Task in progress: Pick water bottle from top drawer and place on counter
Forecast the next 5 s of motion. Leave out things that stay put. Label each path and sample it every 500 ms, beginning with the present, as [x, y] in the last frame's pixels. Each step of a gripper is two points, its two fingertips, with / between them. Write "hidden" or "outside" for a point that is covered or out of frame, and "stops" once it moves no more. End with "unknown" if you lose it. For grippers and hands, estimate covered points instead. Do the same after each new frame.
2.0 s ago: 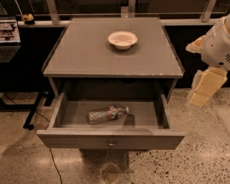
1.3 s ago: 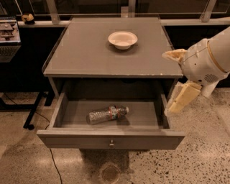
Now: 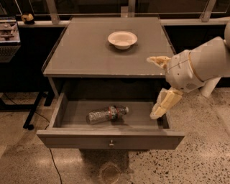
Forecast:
robot gripper with yellow fingers: [147, 59]/[153, 117] [138, 68]/[141, 121] [129, 73]/[132, 122] [124, 76]/[125, 123] [125, 79]/[123, 124] [123, 83]/[121, 124] [119, 85]/[117, 123] [116, 85]/[114, 121] [116, 85]/[112, 121] [117, 86]/[111, 122] [116, 87]/[110, 123]

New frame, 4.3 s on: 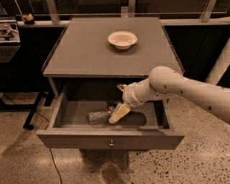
robot gripper with yellow fingers: [117, 86]/[111, 122] [116, 87]/[110, 123] [115, 89]/[109, 124] [115, 91]/[107, 125] [115, 91]/[106, 125] [115, 94]/[106, 126] [112, 97]/[105, 124] [109, 102]/[104, 119] [108, 105]/[104, 116] stops

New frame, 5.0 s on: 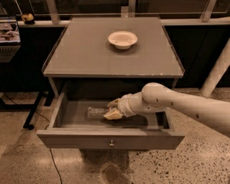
clear plastic water bottle: [107, 112] [110, 109] [114, 104] [115, 100] [114, 92] [113, 83] [110, 74] [105, 67] [98, 62] [94, 59] [92, 57]
robot gripper with yellow fingers: [107, 105]/[104, 116] [111, 102]/[107, 112] [115, 97]/[110, 108] [117, 93]/[112, 104] [117, 84]/[112, 96] [116, 74]/[111, 87] [113, 64]/[109, 79] [108, 58]/[104, 71] [101, 54]/[97, 66] [97, 51]/[94, 62] [95, 49]/[91, 60]

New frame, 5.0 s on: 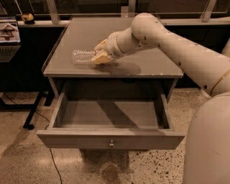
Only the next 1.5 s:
robot gripper with yellow fingers: [95, 49]/[91, 60] [95, 49]/[92, 60] [98, 44]/[93, 67] [101, 39]/[94, 73]

